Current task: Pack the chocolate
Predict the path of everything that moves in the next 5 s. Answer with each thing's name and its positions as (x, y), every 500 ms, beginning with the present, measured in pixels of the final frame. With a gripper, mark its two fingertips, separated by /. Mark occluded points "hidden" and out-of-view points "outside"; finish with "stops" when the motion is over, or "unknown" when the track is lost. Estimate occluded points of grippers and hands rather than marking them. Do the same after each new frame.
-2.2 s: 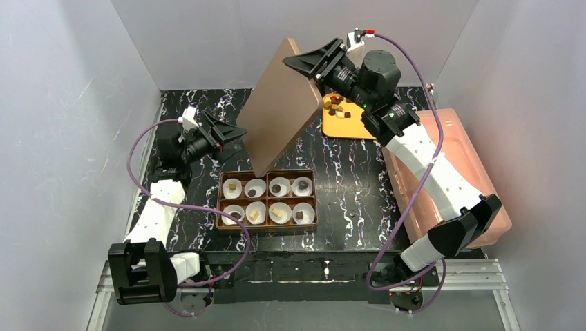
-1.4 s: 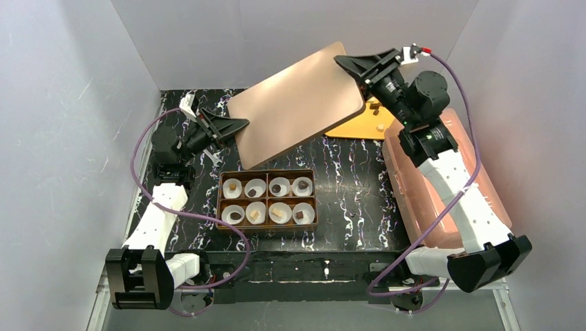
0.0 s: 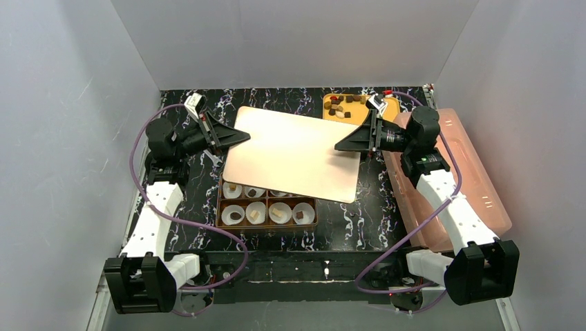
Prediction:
rose-gold box lid: (293, 154) (282, 143) (287, 151) (272, 160) (254, 172) (254, 184) (257, 188) (259, 190) (261, 190) (263, 192) (267, 195)
left gripper: (251, 136)/(244, 141) (240, 126)/(234, 134) (236, 134)/(224, 142) (217, 150)/(206, 158) (191, 174)/(185, 180) (183, 186)/(180, 194) (197, 189)/(192, 199) (208, 193)/(202, 203) (210, 192)/(204, 202) stops
right gripper: (334, 147)/(341, 149) (335, 150)/(341, 152) (326, 148)/(332, 150) (301, 150)/(308, 152) (280, 161)/(286, 164) (279, 174)/(285, 177) (285, 180)/(291, 182) (290, 185)/(296, 187) (292, 187)/(298, 189) (295, 191)/(301, 193) (299, 196)/(306, 198)

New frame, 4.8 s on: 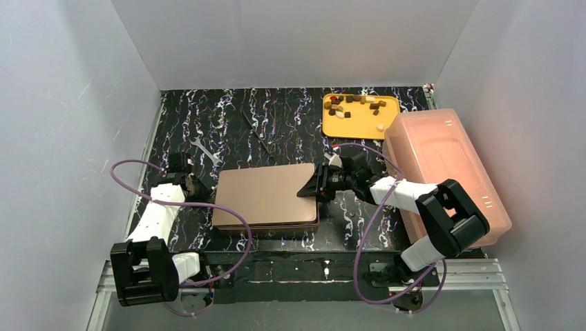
left gripper: (212, 192)/(208, 201) (213, 192)/(208, 201) (214, 192)/(209, 201) (214, 192)/(210, 201) (213, 194)/(209, 203) (212, 197)/(207, 207) (214, 199)/(209, 210) (241, 226)/(235, 234) (258, 227)/(251, 236) (266, 229)/(258, 238) (266, 230)/(258, 239)
right gripper: (297, 194)/(303, 196) (301, 196)/(310, 199) (306, 196)/(318, 201) (308, 203)/(321, 208) (308, 209)/(321, 213) (310, 214)/(322, 218) (297, 180)/(315, 181) (268, 153)/(277, 152) (266, 156)/(276, 156) (266, 162)/(277, 162) (266, 165)/(277, 165)

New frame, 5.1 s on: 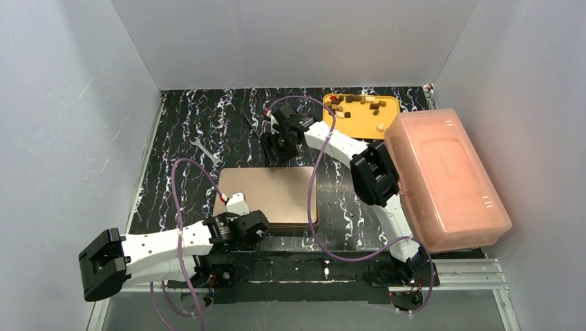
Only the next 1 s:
left gripper: (266, 230)/(258, 240) (263, 229)/(256, 238) (257, 220)/(249, 228)

